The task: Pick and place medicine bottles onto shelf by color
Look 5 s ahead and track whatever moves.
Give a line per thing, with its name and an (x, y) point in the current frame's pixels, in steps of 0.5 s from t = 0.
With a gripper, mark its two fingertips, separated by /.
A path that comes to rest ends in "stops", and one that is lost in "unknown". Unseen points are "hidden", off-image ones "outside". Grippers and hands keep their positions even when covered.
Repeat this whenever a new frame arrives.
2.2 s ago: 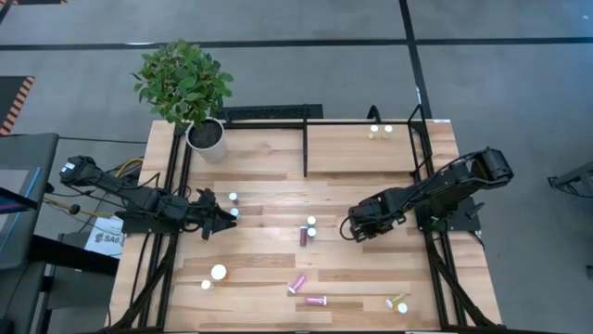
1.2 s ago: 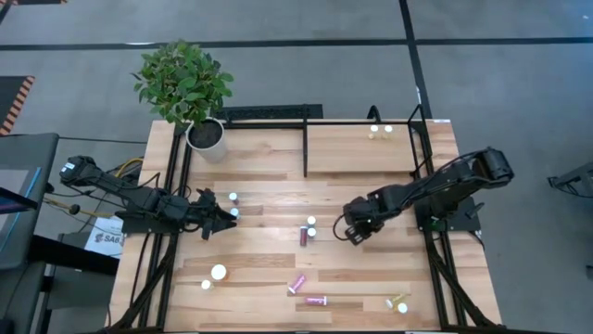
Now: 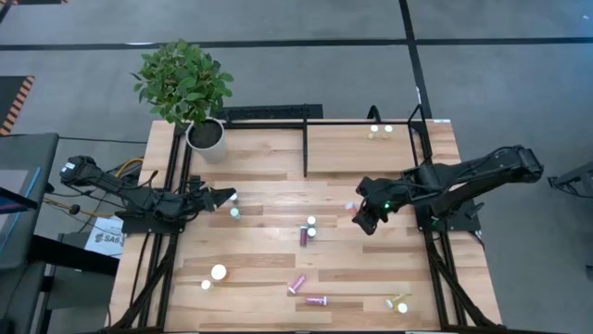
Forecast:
salmon bottle with white cap: (353, 211) (355, 215) (356, 220) (360, 229) (363, 243) (364, 246) (363, 246) stops
robot's left gripper: (235, 190)/(236, 191) (235, 190)/(236, 189) (235, 185)/(233, 184) (282, 214)/(284, 218) (329, 236)/(334, 241) (356, 241)/(361, 246) (357, 238)/(363, 243) (354, 243)/(360, 247) stops
robot's right gripper: (352, 221)/(356, 217) (353, 223)/(356, 218) (356, 230)/(359, 225) (361, 240)/(363, 234) (366, 254)/(367, 247) (369, 256)/(369, 250) (366, 254)/(366, 249) (363, 257)/(362, 251) (361, 259)/(360, 253) (364, 262)/(363, 256) (368, 265)/(366, 257)

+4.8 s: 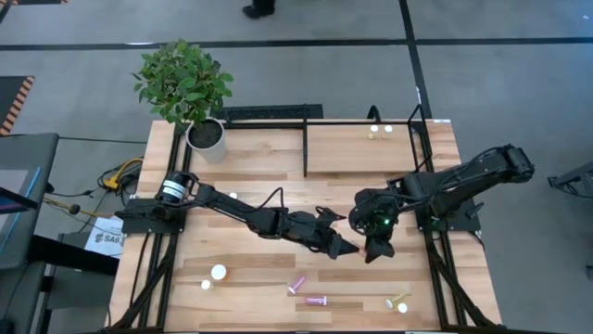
salmon bottle with white cap: (359, 250) (359, 249) (354, 245) hidden hidden hidden hidden hidden hidden hidden (296, 200)
robot's left gripper: (356, 245)/(359, 247) (356, 245)/(358, 246) (349, 241)/(353, 243) (308, 200)/(313, 204) (286, 197)/(291, 201) (293, 201)/(298, 204) (293, 195)/(297, 199) (293, 195)/(297, 199) (290, 194)/(299, 203) (289, 204)/(302, 209) (289, 228)/(303, 231)
robot's right gripper: (367, 264)/(365, 257) (378, 261)/(377, 254) (386, 243)/(385, 236) (385, 234)/(384, 226) (385, 234)/(384, 227) (384, 233)/(383, 225) (383, 231)/(382, 224) (383, 231)/(382, 223) (383, 231)/(382, 223) (385, 233)/(384, 225) (395, 235)/(395, 227)

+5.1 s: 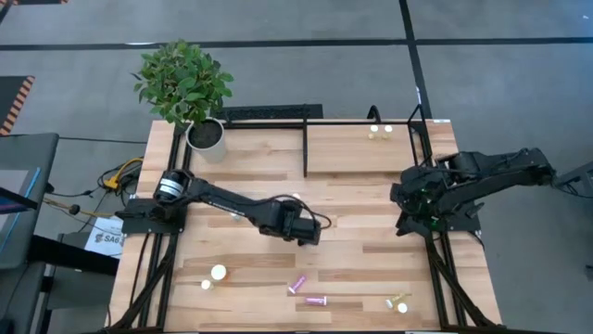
pink bottle with white cap: (297, 284) (297, 284) hidden hidden hidden hidden (314, 292) (333, 283) (357, 271) stops
robot's left gripper: (290, 235)/(304, 238) (287, 272)/(300, 277) (291, 277)/(303, 286) (291, 284)/(303, 292) (288, 282)/(298, 289) (294, 283)/(297, 285) (318, 290)/(322, 293) (336, 281)/(339, 284) (356, 273)/(357, 276) stops
robot's right gripper: (399, 238)/(399, 229) (422, 254)/(420, 245) (429, 274)/(423, 263) (429, 276)/(423, 265) (429, 276)/(422, 264) (429, 275)/(422, 264) (393, 265)/(388, 255) (373, 263)/(365, 252) (374, 265)/(367, 252) (369, 266)/(359, 249) (372, 277)/(357, 255)

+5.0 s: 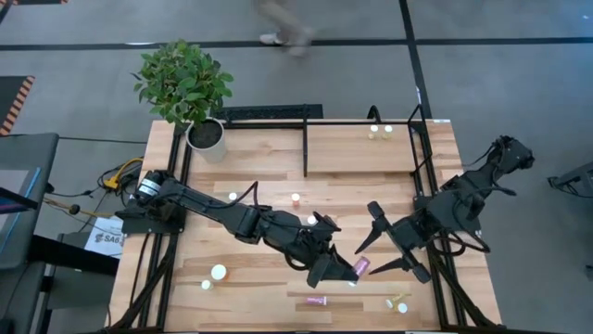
pink bottle with white cap: (359, 271) (359, 271) (362, 269) (366, 268) (370, 261) (377, 232) (384, 203) (386, 197) (375, 200) stops
robot's left gripper: (357, 275)/(358, 278) (358, 275)/(358, 278) (357, 275)/(358, 279) (359, 274)/(359, 279) (361, 265)/(362, 272) (365, 218)/(370, 224) (368, 193)/(372, 199) (370, 187)/(373, 192) (370, 191)/(374, 195) (367, 198)/(372, 202) (366, 202)/(372, 207)
robot's right gripper: (372, 277)/(357, 255) (366, 280)/(352, 259) (362, 276)/(355, 264) (364, 276)/(357, 267) (381, 259)/(374, 251) (385, 226)/(381, 217) (384, 211)/(382, 201) (387, 204)/(385, 194) (374, 206)/(373, 196) stops

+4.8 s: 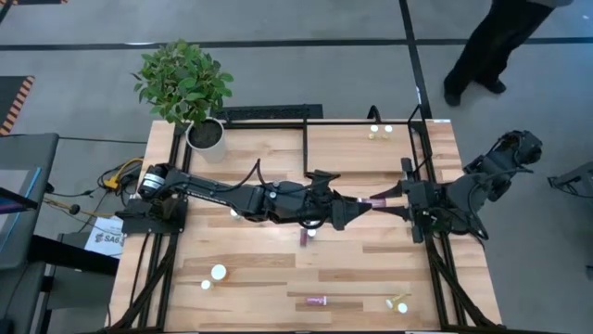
pink bottle with white cap: (372, 202) (372, 203) (372, 204) (371, 206) (345, 234) hidden hidden hidden hidden hidden hidden
robot's left gripper: (366, 201)/(372, 205) (366, 204)/(370, 207) (366, 205)/(369, 207) (366, 205)/(369, 208) (340, 239)/(344, 242) (288, 244)/(294, 246) (272, 229)/(278, 231) (269, 210)/(274, 212) stops
robot's right gripper: (373, 208)/(372, 199) (373, 208)/(372, 199) (374, 213)/(372, 203) (384, 219)/(380, 198) (398, 209)/(395, 188) (402, 206)/(400, 187) stops

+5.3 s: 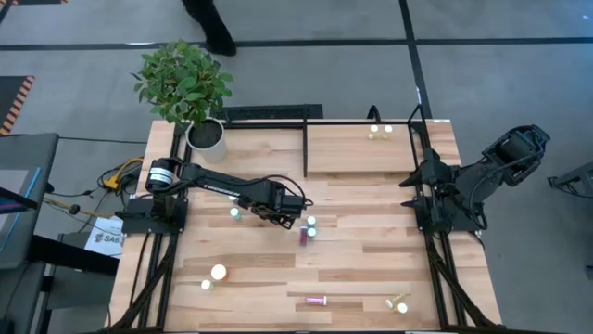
robot's left gripper: (266, 211)/(273, 214) (271, 211)/(281, 217) (283, 210)/(295, 217) (310, 220)/(322, 227) (310, 224)/(321, 233) (304, 224)/(313, 236) (301, 224)/(310, 235) stops
robot's right gripper: (401, 206)/(400, 186) (401, 206)/(400, 186) (406, 209)/(407, 191) (414, 230)/(417, 214) (426, 286)/(425, 268) (420, 328)/(418, 307) (410, 319)/(410, 300) (401, 318)/(402, 299) stops

